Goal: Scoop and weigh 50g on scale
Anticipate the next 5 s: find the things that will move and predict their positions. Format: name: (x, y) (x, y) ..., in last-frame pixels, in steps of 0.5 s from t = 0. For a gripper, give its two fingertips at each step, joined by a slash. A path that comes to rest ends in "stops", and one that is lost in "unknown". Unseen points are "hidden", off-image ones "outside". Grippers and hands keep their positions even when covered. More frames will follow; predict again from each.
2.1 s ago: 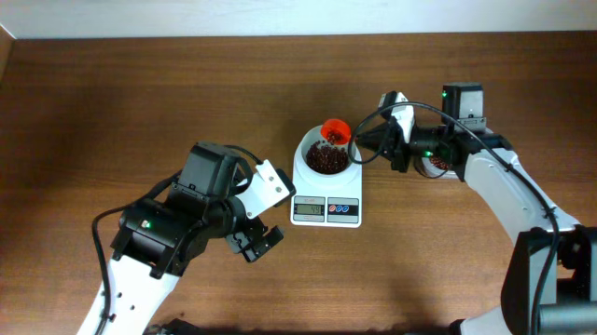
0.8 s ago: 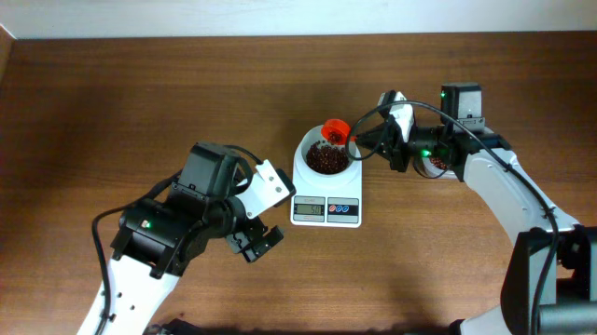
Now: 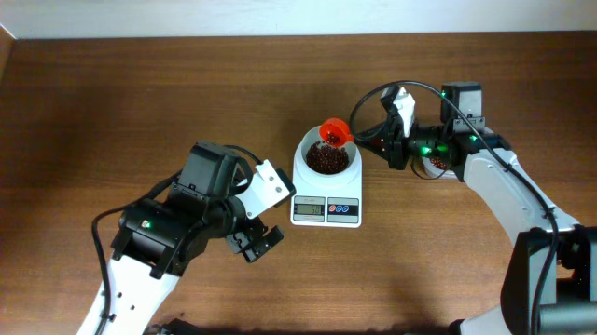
red measuring scoop: (350, 135) (371, 127) (447, 129) (455, 133) (463, 136) (471, 140) (479, 131) (491, 136) (456, 177) (427, 210) (419, 215)
robot's right gripper: (357, 139)/(357, 139) (384, 129)/(384, 129) (454, 135)/(455, 135) (473, 154)/(473, 154) (472, 151)/(472, 151) (473, 140)/(473, 140) (470, 139)/(470, 139) (487, 142)/(487, 142) (458, 198)/(459, 198) (423, 207)/(423, 208) (421, 214)/(425, 218)

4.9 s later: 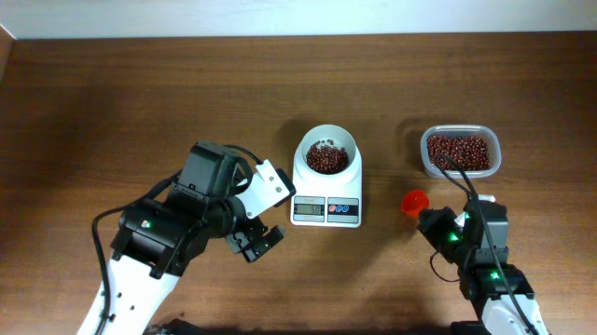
robot's right gripper: (423, 212)/(423, 213) (417, 219)/(430, 236) (419, 209)/(444, 239) (411, 205)/(436, 225) (405, 210)/(430, 228) (408, 209)/(436, 226) (422, 215)/(460, 221) (429, 213)/(471, 210) (431, 207)/(476, 200) (427, 203)/(473, 194) (425, 201)/(471, 192)

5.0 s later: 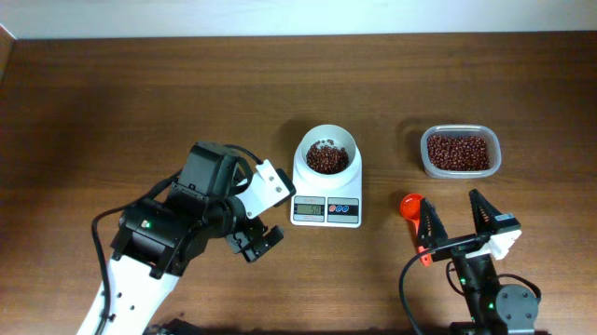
robot's left gripper: (251, 189)/(281, 233) (251, 189)/(281, 233) (251, 189)/(281, 233) (251, 189)/(281, 233) (251, 189)/(281, 233) (251, 189)/(281, 233) (251, 189)/(281, 233) (251, 189)/(281, 233) (251, 189)/(281, 233) (237, 192)/(271, 239) (186, 233)/(231, 275)
robot's right gripper: (425, 201)/(471, 192) (423, 204)/(466, 197) (424, 206)/(472, 200) (428, 205)/(477, 200) stops

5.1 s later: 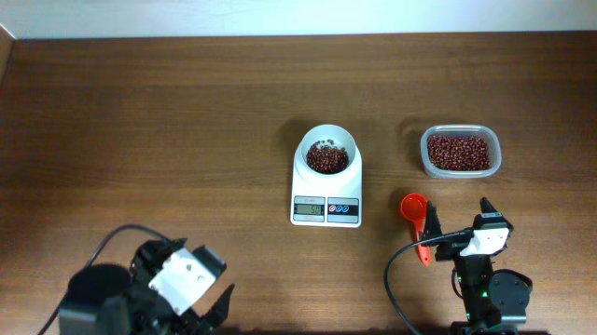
robot's left gripper: (186, 243)/(232, 286) (203, 260)/(249, 307) (207, 208)/(254, 238) (194, 199)/(242, 214) (178, 202)/(227, 207) (171, 204)/(220, 205) stops

